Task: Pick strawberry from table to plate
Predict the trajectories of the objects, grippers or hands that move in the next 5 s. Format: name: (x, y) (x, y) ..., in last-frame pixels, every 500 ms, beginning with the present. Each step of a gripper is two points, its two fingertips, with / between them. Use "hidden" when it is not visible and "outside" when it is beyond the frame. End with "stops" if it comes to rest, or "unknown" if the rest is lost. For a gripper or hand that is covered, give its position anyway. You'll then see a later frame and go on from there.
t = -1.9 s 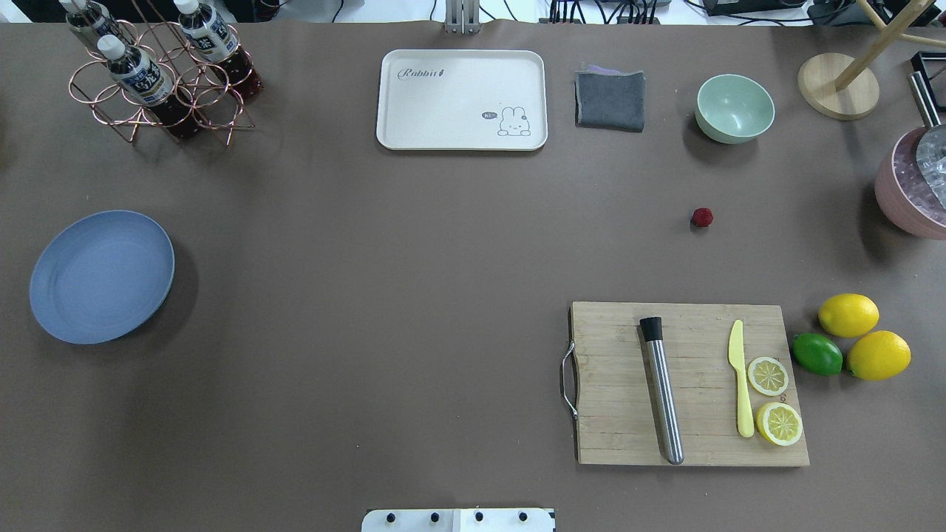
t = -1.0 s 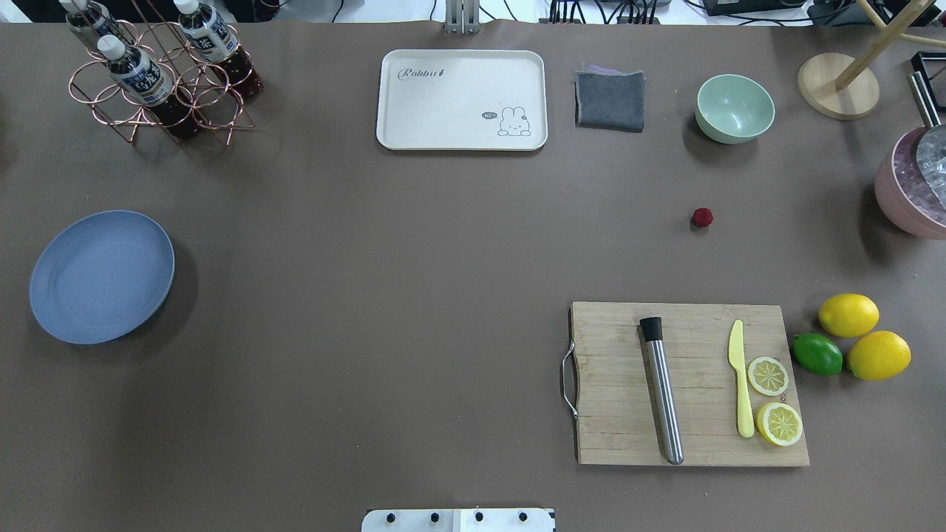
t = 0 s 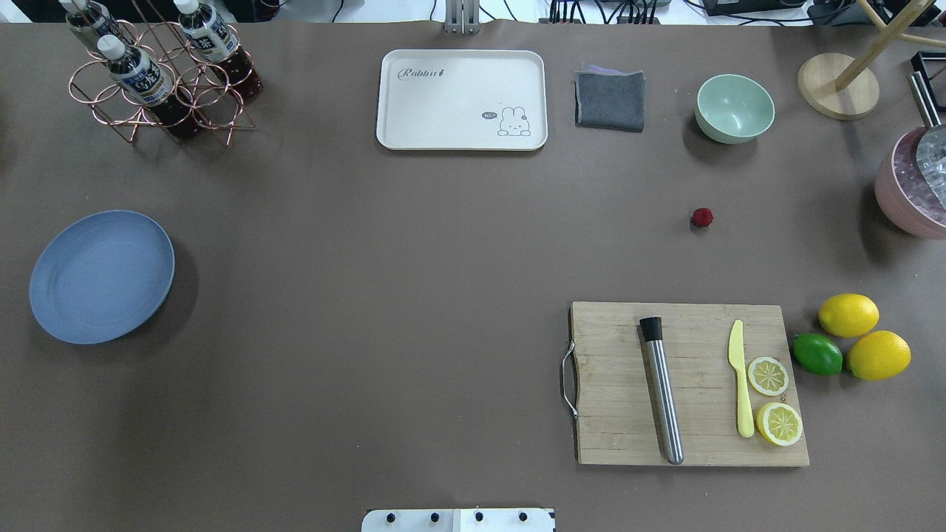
robot's left gripper: outside outside outside outside outside outside outside/(21, 216) outside/(43, 237) (18, 249)/(55, 253) (33, 253)/(52, 255) (50, 259)/(52, 259)
robot's right gripper: outside outside outside outside outside outside outside outside (932, 135)/outside (922, 137)/outside (914, 139)/outside

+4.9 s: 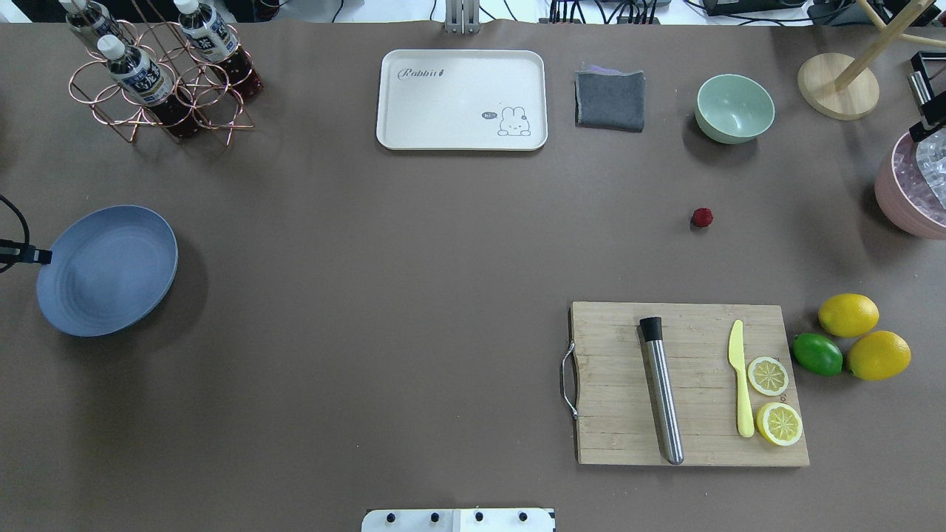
blue plate: (108, 270) (139, 251) (170, 232) (253, 225) (350, 227) (431, 268) (453, 291) (455, 305) (459, 326) stops
robot's left gripper: (47, 257)/(48, 257) (65, 267)/(66, 268) (102, 238)/(103, 238) (176, 201)/(178, 201) (276, 236)/(277, 235) (359, 283)/(360, 282) (375, 301)/(376, 301) (378, 315)/(380, 315) (385, 335)/(387, 334) (375, 325)/(400, 320) (357, 317)/(410, 305)
robot's right gripper: (915, 139)/outside (911, 137)/outside (887, 136)/(945, 132) (829, 138)/(886, 136) (772, 159)/(828, 158) (734, 181)/(787, 181) (709, 202)/(761, 201) (689, 208)/(740, 207) (682, 211)/(732, 210) stops

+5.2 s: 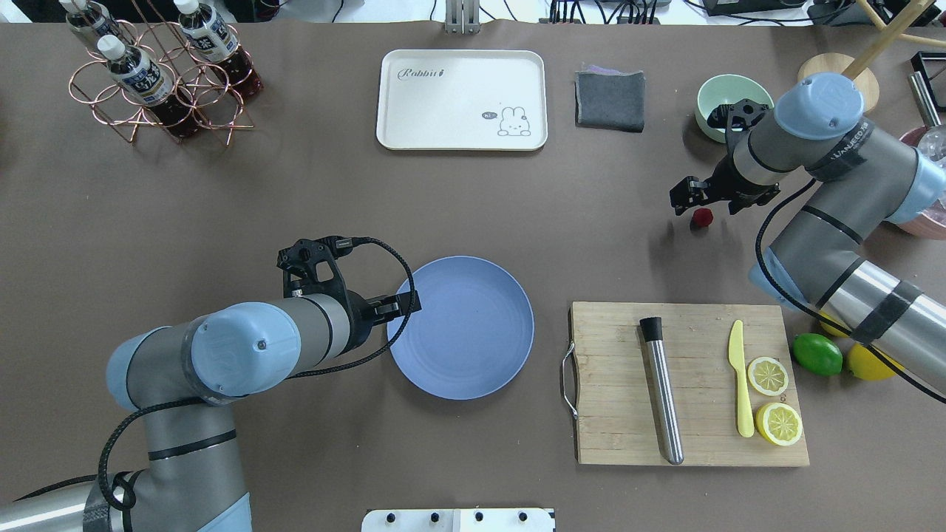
red strawberry: (702, 217) (702, 217) (696, 203) (688, 187) (652, 192) (577, 233) (505, 288) hidden hidden hidden hidden
robot's left gripper: (356, 315)/(409, 302) (354, 310)/(407, 297) (354, 310)/(407, 297) (344, 294)/(398, 282) (303, 229)/(359, 224) (257, 201)/(314, 199) (165, 181)/(220, 192) (12, 118)/(74, 141) outside outside outside
robot's right gripper: (678, 212)/(727, 211) (681, 211)/(715, 211) (689, 208)/(703, 207) (688, 180)/(703, 180) (644, 184)/(659, 184) (574, 222)/(589, 223) (491, 279)/(507, 280) (455, 323)/(471, 324) (446, 315)/(462, 315) (452, 300)/(466, 300) (461, 310)/(477, 311)

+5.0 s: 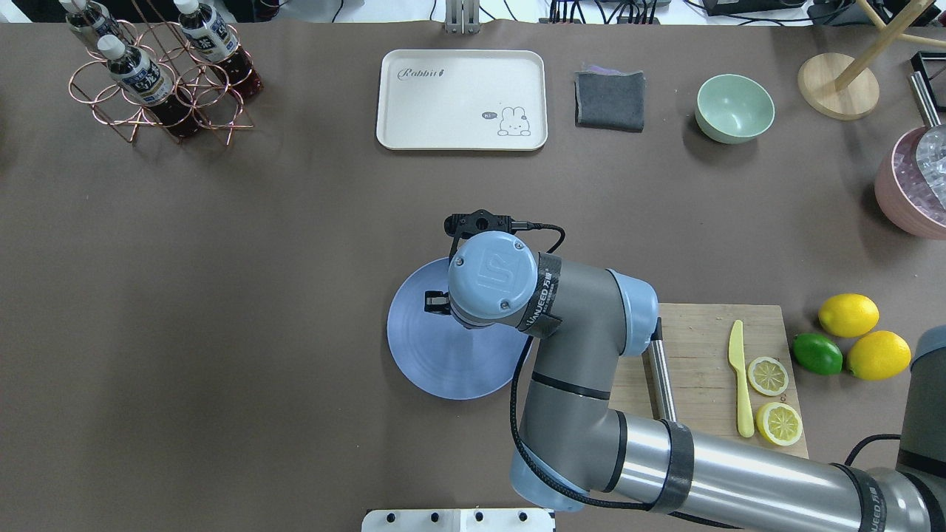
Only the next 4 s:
robot's right gripper: (461, 311)/(477, 311) (466, 320)/(481, 320) (456, 317)/(488, 318) (469, 283)/(529, 287) (627, 222)/(692, 221) (846, 191)/(912, 184) outside outside outside

